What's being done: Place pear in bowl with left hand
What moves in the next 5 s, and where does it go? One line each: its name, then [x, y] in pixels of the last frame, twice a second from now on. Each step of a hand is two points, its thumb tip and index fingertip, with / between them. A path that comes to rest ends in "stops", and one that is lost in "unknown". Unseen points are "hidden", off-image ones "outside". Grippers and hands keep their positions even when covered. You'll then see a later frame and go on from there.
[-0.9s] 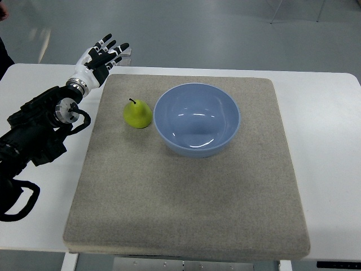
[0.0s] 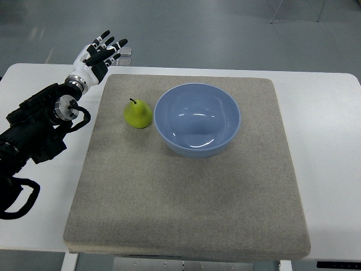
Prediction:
white and black robot hand: [126, 41]/[109, 32] [126, 39]/[108, 29] [133, 52]/[122, 31] [139, 65]/[136, 33] [143, 77]/[149, 37] [135, 87]/[154, 48] [131, 98]/[158, 61] [132, 110]/[160, 76] [132, 123]/[162, 92] [127, 129]/[159, 100] [128, 131]/[154, 106]

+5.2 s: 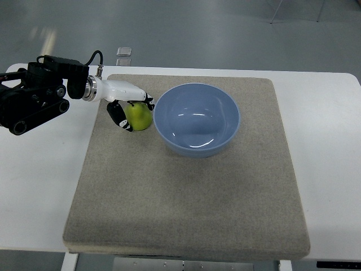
green pear: [138, 116] [153, 103] [169, 91] [185, 79] [196, 107] [196, 122] [196, 126] stops
white and black robot hand: [131, 130]/[152, 109] [148, 119]/[169, 98] [164, 108]/[186, 86] [180, 97]/[203, 75] [191, 124]/[213, 104] [191, 137]/[214, 117] [190, 129]/[217, 104] [183, 104]/[207, 72] [176, 79]/[198, 40] [160, 63]/[167, 28] [144, 50]/[130, 24]

